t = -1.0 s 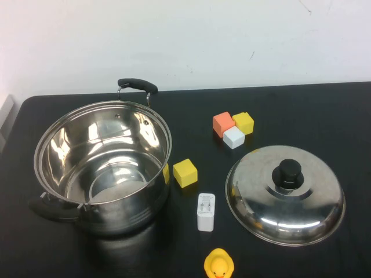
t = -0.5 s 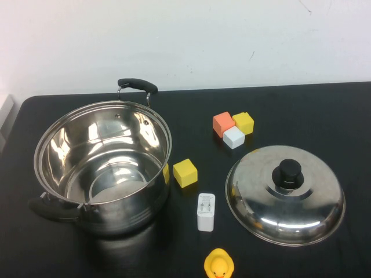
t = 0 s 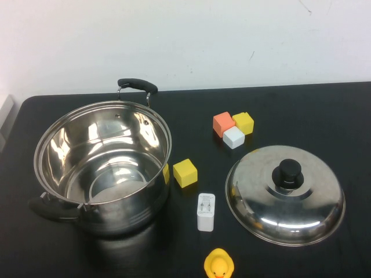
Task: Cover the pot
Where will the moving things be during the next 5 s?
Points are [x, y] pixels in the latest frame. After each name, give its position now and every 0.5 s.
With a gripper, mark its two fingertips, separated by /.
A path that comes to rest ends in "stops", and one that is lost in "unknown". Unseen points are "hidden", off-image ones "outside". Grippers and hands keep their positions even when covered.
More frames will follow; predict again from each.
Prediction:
steel pot lid with black knob: [285, 195] [285, 195] [285, 195] [285, 195] [285, 195] [285, 195] [285, 194] [277, 162] [238, 119] [108, 129] [106, 137]
robot's right gripper: outside outside outside outside outside [282, 136]/[313, 123] [271, 177]/[298, 165] [275, 137]/[292, 127] [218, 81]/[234, 66] [86, 104]/[97, 84] [85, 121]/[96, 104]

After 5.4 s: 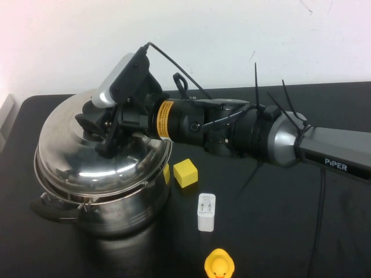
steel pot lid with black knob: [104, 142] [103, 151] stops
robot's right gripper: [83, 119]/[95, 103] [82, 125]/[95, 110] [82, 125]/[95, 110] [75, 103]/[93, 79] [180, 104]/[183, 100] [281, 149]/[283, 146] [330, 181]/[332, 177] outside outside outside outside

